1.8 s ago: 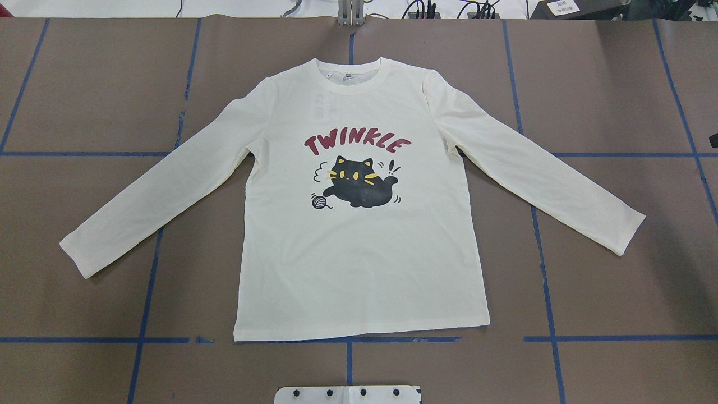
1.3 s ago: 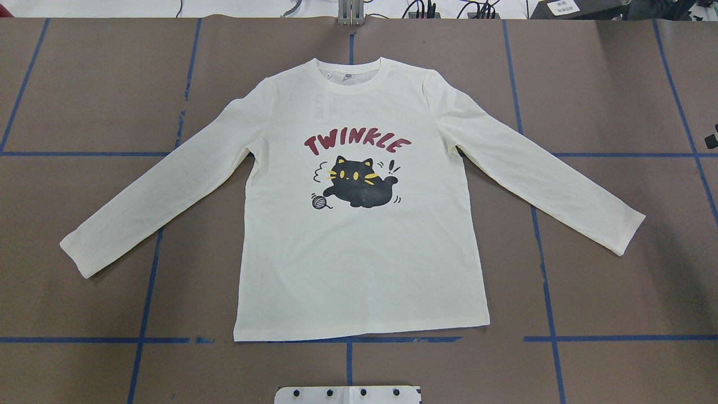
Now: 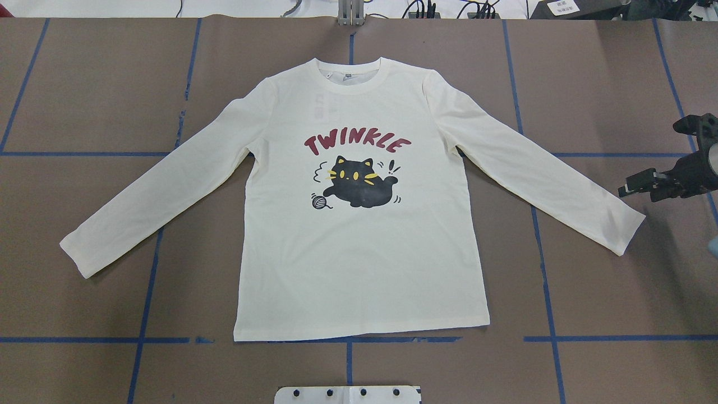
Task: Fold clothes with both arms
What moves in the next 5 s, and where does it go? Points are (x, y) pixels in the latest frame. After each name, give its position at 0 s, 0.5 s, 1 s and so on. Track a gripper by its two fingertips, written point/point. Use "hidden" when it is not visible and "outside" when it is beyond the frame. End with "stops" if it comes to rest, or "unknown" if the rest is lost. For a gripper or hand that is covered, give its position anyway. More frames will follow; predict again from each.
white long-sleeve shirt: (353, 200) (353, 200) (353, 200) (353, 200) (353, 200) (353, 200) (350, 200) (343, 202) (336, 203) (330, 204) (330, 204)
robot's right gripper: (620, 194)/(650, 198) (628, 204)/(657, 208) (626, 208)/(654, 211) (631, 212)/(651, 215) (631, 213)/(651, 216) (639, 215)/(639, 215) (591, 185)/(591, 185) (463, 89)/(464, 90) (293, 111)/(294, 111) (239, 133)/(254, 142) (258, 108)/(294, 135)

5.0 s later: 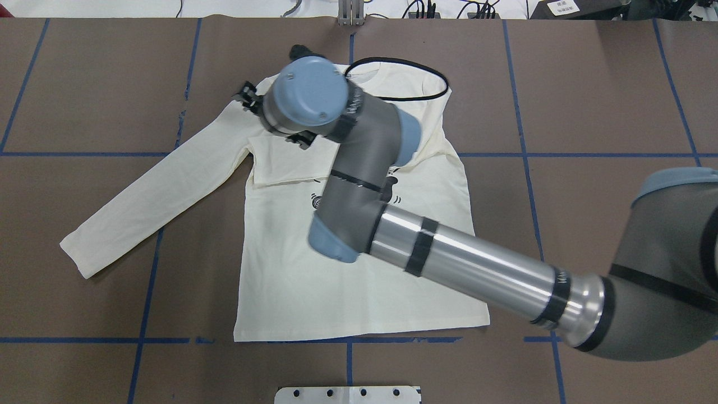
white long-sleeve shirt: (330, 204) (330, 204) (330, 204) (330, 204) (330, 204) (330, 204) (331, 204) (346, 202) (353, 203) (358, 204) (360, 204)
robot's left gripper: outside (1, 197)/(35, 193) (46, 216)/(81, 213) (52, 226)/(84, 224) (57, 237)/(86, 235) (70, 239)/(85, 239) (94, 234)/(94, 233) (199, 174)/(200, 173) (352, 86)/(352, 86) (436, 113)/(437, 112) (426, 120)/(445, 105)
robot's right gripper: (251, 110)/(287, 136) (404, 89)/(439, 113) (446, 90)/(481, 111) (446, 94)/(481, 113) (444, 94)/(479, 114) (443, 94)/(478, 114) (444, 94)/(479, 115) (467, 99)/(501, 119) (521, 116)/(554, 129) (537, 117)/(569, 130) (524, 125)/(556, 137)

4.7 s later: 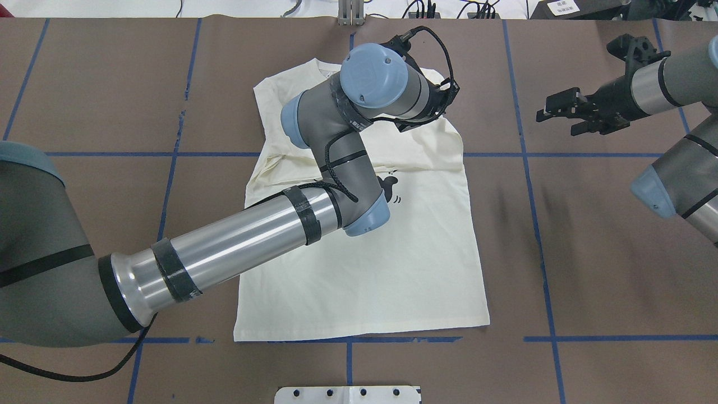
robot's left gripper: (438, 112)/(441, 110) (401, 131)/(426, 111) (289, 141)/(320, 123) (253, 154)/(284, 140) (243, 162)/(275, 147) (243, 163)/(275, 148) (243, 163)/(275, 148) (250, 228)/(285, 210) (214, 318)/(248, 300) (216, 332)/(248, 315) (225, 335)/(254, 321)
robot's right gripper: (537, 119)/(569, 131) (502, 130)/(534, 144) (439, 199)/(472, 220) (429, 283)/(465, 304) (463, 305)/(498, 326) (467, 316)/(497, 333) (479, 322)/(483, 325) (474, 322)/(475, 323) stops

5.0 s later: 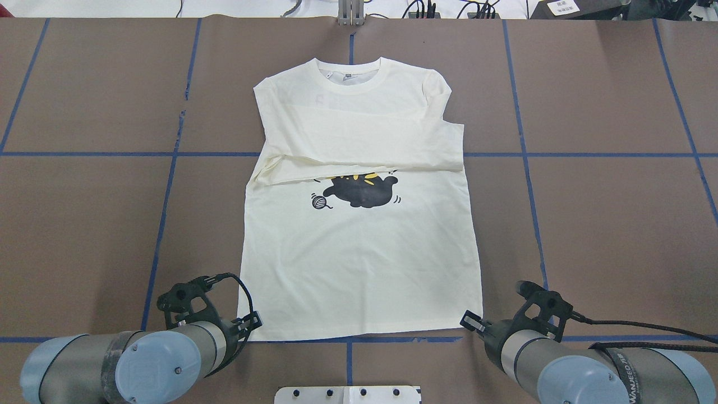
white long-sleeve shirt: (360, 204) (360, 204) (360, 204) (363, 217) (363, 229) (363, 210) (360, 178) (360, 162) (361, 155) stops
robot's left gripper: (225, 335)/(254, 320) (241, 332)/(246, 329) (252, 330)/(253, 330) (235, 337)/(235, 337) (221, 342)/(222, 342) (240, 266)/(240, 266) (236, 166)/(237, 166) (246, 111)/(247, 110) (246, 98)/(246, 97) stops
robot's right gripper: (476, 322)/(476, 322) (476, 322)/(477, 322) (476, 321)/(477, 322) (489, 333)/(490, 334) (506, 346)/(507, 346) (485, 272)/(486, 272) (477, 182)/(478, 183) (467, 120)/(468, 121) (473, 105)/(473, 105) (467, 106)/(467, 106) (459, 104)/(461, 104)

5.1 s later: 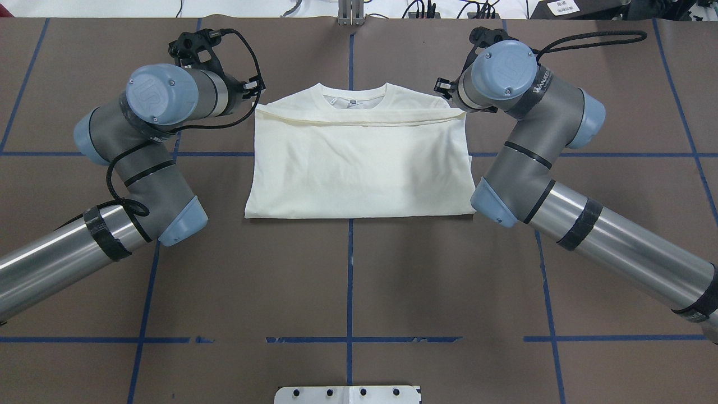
white long-sleeve shirt: (361, 156) (361, 156) (361, 156) (361, 156) (361, 156) (361, 156) (362, 157) (386, 188) (409, 221) (429, 276) (434, 286)
robot's left gripper: (246, 96)/(253, 93) (241, 101)/(256, 95) (241, 107)/(257, 101) (241, 107)/(258, 100) (242, 109)/(260, 102) (239, 112)/(257, 106) (238, 113)/(255, 107) (237, 114)/(255, 108) (244, 123)/(263, 115) (256, 136)/(274, 126) (266, 145)/(284, 134)
robot's right gripper: (456, 102)/(460, 103) (454, 126)/(472, 134) (463, 159)/(485, 172) (463, 181)/(485, 195) (463, 202)/(485, 215) (459, 208)/(480, 220) (466, 211)/(471, 214) (480, 220)/(481, 220) (495, 318)/(496, 318) outside outside

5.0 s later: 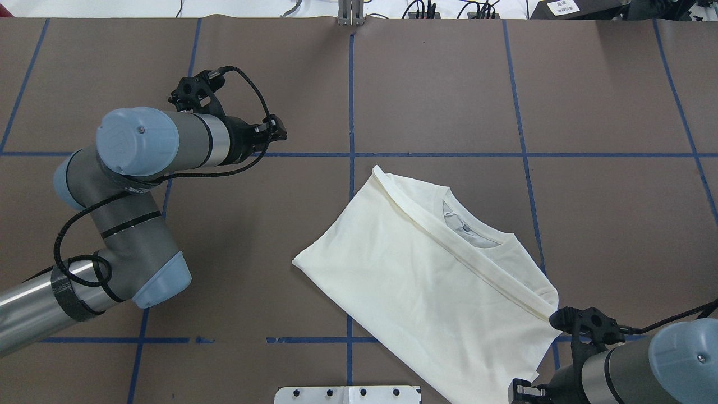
white long-sleeve shirt: (434, 286) (434, 287) (434, 287) (434, 287) (434, 287) (435, 287) (420, 281) (394, 253) (367, 218) (352, 200) (352, 200)
robot's left gripper: (265, 145)/(284, 134) (273, 153)/(292, 141) (297, 193)/(317, 177) (295, 240)/(316, 221) (296, 271)/(317, 253) (301, 265)/(311, 255) (297, 238)/(298, 237) (274, 142)/(275, 141) (299, 95)/(300, 94) (307, 90)/(315, 82) (293, 103)/(307, 90)
robot's right gripper: outside (494, 356)/(544, 374) (481, 255)/(524, 279) (471, 168)/(511, 188) (466, 152)/(506, 172) (461, 149)/(500, 168) (460, 149)/(499, 168) (453, 146)/(491, 165) (443, 144)/(478, 162) (430, 155)/(466, 172) (386, 202)/(427, 211)

